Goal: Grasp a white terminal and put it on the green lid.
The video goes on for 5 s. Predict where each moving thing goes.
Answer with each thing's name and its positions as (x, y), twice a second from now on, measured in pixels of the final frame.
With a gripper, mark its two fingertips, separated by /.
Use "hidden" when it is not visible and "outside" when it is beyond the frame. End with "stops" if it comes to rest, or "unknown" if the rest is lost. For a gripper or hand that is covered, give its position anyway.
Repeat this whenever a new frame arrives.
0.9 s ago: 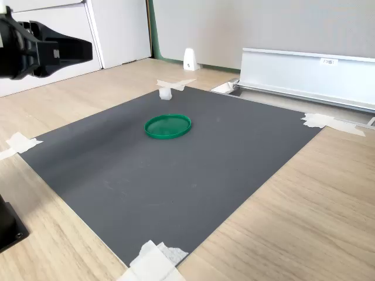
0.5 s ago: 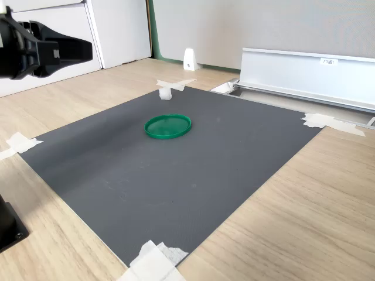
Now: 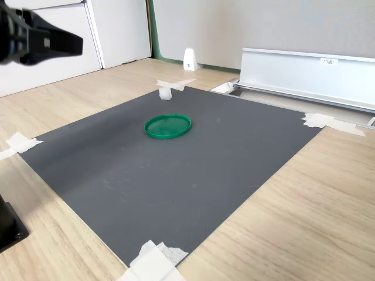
white terminal block: (165, 94) (165, 94) (165, 94) (165, 94) (165, 94) (165, 94) (165, 94) (165, 94) (165, 94) (165, 94) (152, 40)
black robot gripper: (81, 45)/(83, 47) outside (124, 1)/(131, 0) (122, 8)/(144, 3) (126, 28)/(157, 22) (135, 54)/(165, 51) (144, 78)/(172, 78) (149, 92)/(176, 92) (153, 99)/(176, 100) (158, 100)/(172, 100) (145, 49)/(161, 46)

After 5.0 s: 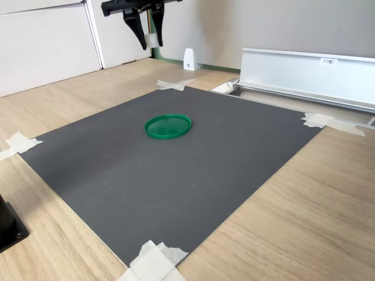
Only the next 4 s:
white terminal block: (152, 40) (155, 44) (162, 86) (167, 109) (168, 119) stops
black robot gripper: (145, 49)/(161, 46) (147, 54)/(165, 50) (154, 96)/(173, 91) (159, 119)/(178, 115) (159, 129)/(178, 126) (157, 125)/(180, 121) outside outside (87, 10)/(90, 12)

